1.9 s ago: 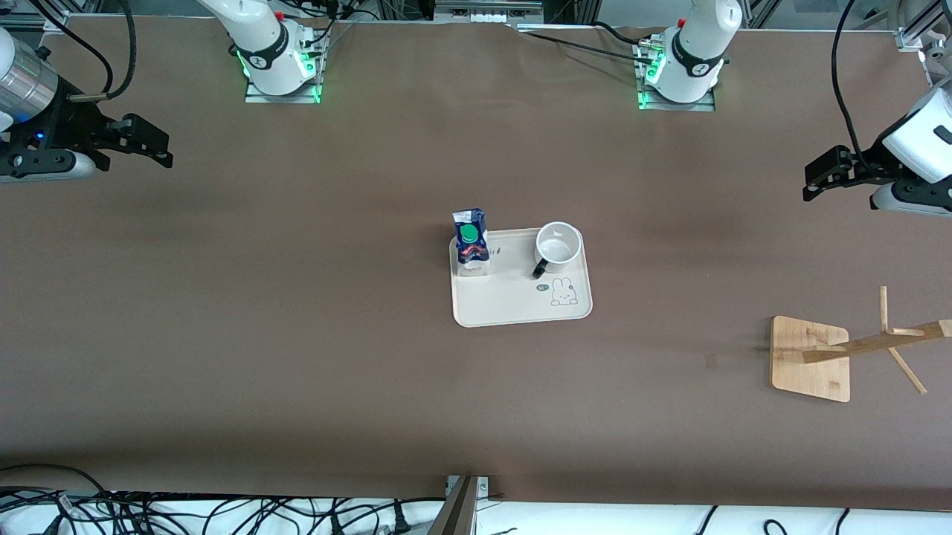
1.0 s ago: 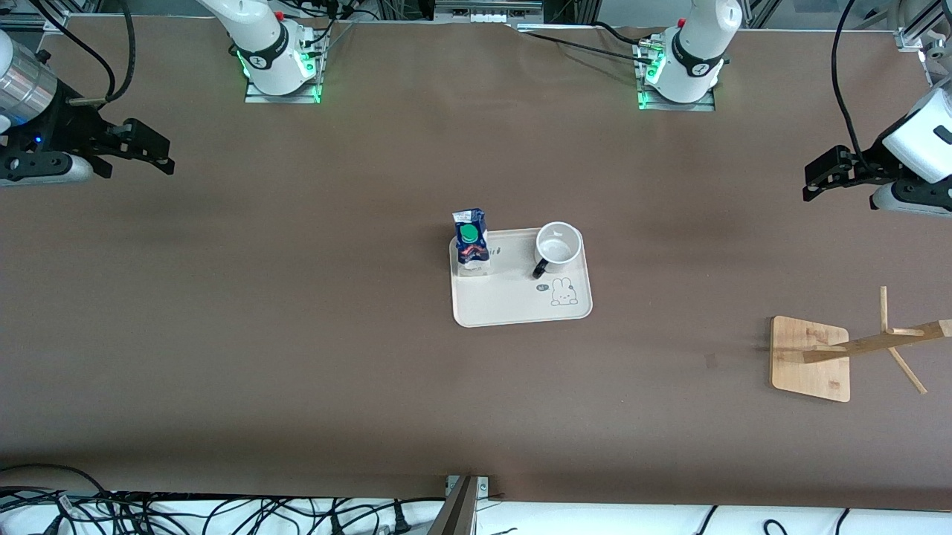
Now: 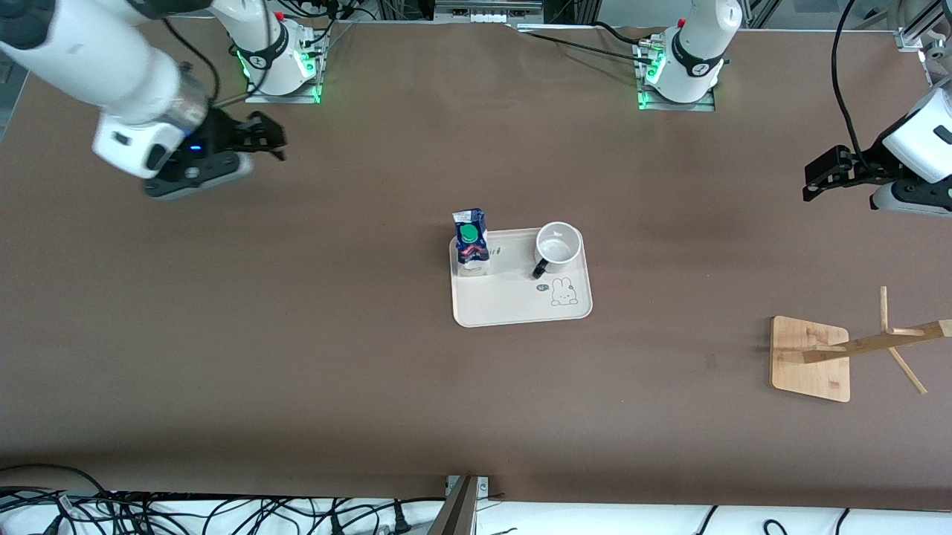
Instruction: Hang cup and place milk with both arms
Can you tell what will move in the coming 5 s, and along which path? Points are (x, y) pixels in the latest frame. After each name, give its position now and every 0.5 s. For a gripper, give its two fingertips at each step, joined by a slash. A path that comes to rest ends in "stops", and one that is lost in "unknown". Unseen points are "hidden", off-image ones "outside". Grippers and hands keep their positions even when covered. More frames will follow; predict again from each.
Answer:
blue and white milk carton: (472, 241) (472, 241) (472, 241) (472, 241) (472, 241) (470, 246) (449, 259) (371, 281) (301, 285) (263, 284) (262, 281)
robot's right gripper: (228, 173)/(280, 157) (366, 197)/(414, 184) (433, 217)/(479, 208) (442, 234)/(486, 226) (449, 244)/(484, 237) (459, 246)/(475, 242) (442, 246)/(458, 244) (346, 276)/(364, 272) (247, 289)/(265, 286) (239, 287)/(258, 285) (226, 286)/(265, 282)

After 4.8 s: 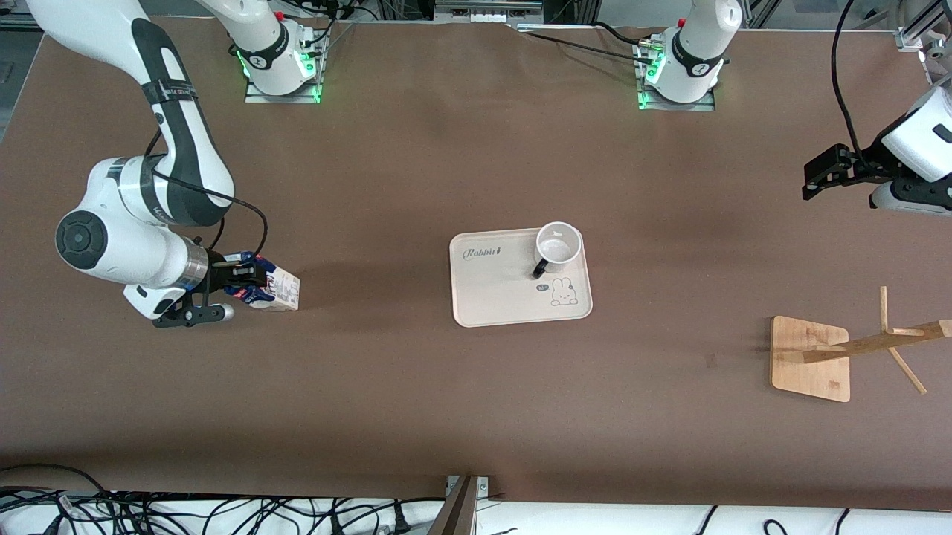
white smiley cup with black handle: (558, 247) (558, 247) (558, 247) (558, 247) (558, 247) (558, 247) (558, 247) (560, 249) (580, 257) (669, 265) (787, 280)
robot's left gripper: (807, 195)/(868, 203) (805, 195)/(866, 204) (779, 204)/(836, 214) (665, 209)/(710, 235) (585, 227)/(623, 253) (529, 233)/(564, 254) (528, 231)/(559, 249) (540, 239)/(551, 246) (551, 242)/(553, 243) (646, 246)/(650, 247) (779, 267)/(783, 266)
robot's right gripper: (235, 285)/(261, 282) (209, 290)/(252, 285) (153, 266)/(204, 260) (107, 222)/(163, 216) (91, 215)/(151, 209) (75, 214)/(137, 209) stops

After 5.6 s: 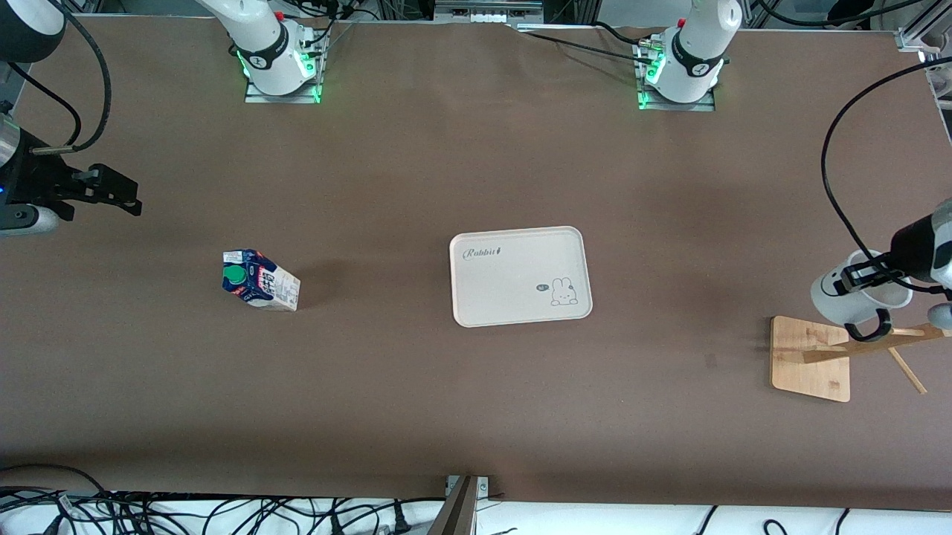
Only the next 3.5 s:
white smiley cup with black handle: (858, 296) (882, 298) (881, 308) (876, 320) (871, 331) stops
robot's left gripper: (839, 289)/(842, 288) (866, 294)/(869, 293) (872, 295)/(886, 292) (846, 286)/(894, 280) (821, 228)/(881, 233) (821, 224)/(883, 231) (820, 200)/(883, 205) (810, 191)/(872, 196)

